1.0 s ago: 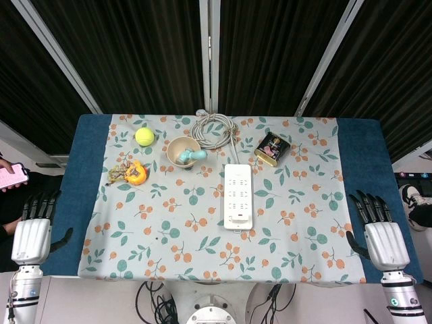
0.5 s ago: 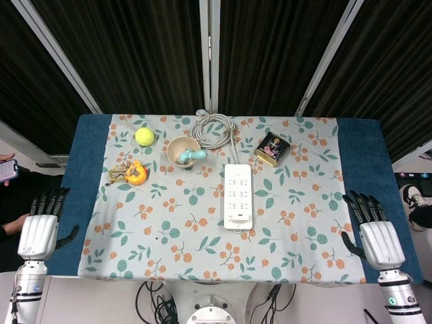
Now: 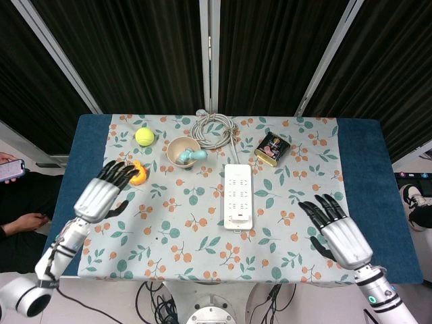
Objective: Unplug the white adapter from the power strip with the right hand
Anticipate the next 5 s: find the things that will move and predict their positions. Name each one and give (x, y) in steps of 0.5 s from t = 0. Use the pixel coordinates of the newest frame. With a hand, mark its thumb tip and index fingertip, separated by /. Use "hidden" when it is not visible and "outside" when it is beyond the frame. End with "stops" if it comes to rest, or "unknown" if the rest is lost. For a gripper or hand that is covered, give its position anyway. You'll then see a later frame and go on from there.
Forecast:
left robot hand: (128, 200)/(138, 171) (204, 191)/(223, 171) (223, 190)/(243, 175) (226, 194)/(245, 179) stops
right robot hand: (311, 238)/(299, 202) (277, 238)/(255, 209) (262, 233)/(240, 205) (254, 228)/(233, 202) (249, 226)/(231, 205) (244, 223)/(229, 207) (242, 223)/(229, 208) (241, 223)/(228, 209) (241, 224)/(229, 210) (242, 224)/(231, 209) (243, 221)/(232, 207)

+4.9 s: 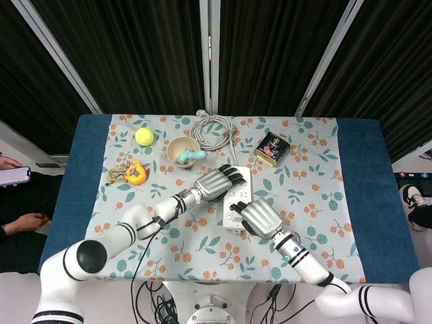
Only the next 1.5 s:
white adapter: (239, 217) (241, 213) (265, 212) (282, 215)
left robot hand: (227, 192)/(245, 181) (226, 194)/(244, 182) (223, 188)/(242, 173) (198, 175)/(215, 149)
right robot hand: (242, 222)/(231, 207) (245, 219)/(234, 204) (270, 218)/(260, 202) (287, 227)/(270, 190)

